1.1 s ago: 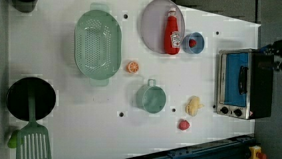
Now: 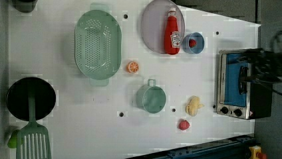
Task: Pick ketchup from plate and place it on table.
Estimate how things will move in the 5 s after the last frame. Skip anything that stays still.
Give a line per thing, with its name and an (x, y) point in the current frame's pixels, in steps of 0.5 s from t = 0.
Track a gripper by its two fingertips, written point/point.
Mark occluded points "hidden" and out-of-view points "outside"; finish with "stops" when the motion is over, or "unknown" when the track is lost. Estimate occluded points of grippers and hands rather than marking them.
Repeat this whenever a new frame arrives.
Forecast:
red ketchup bottle: (172, 32) (172, 32) (172, 32) (172, 32) (172, 32) (172, 32) (172, 34) (173, 36) (206, 27) (244, 40) (221, 71)
black robot gripper: (228, 63)/(241, 79) (198, 59)/(214, 69) (189, 46)/(204, 53) (180, 36)/(197, 39) (173, 34)/(189, 36) (165, 33)/(181, 34) (164, 33)/(178, 34) (165, 35)/(176, 35) (199, 25)/(211, 25) (235, 37)/(247, 39) (213, 69)/(225, 70)

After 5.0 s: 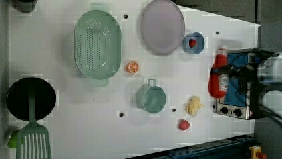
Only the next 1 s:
red ketchup bottle: (219, 74) (199, 86) (185, 83)
black robot gripper: (211, 71)/(222, 73) (192, 83)/(203, 84) (183, 83)/(193, 83)

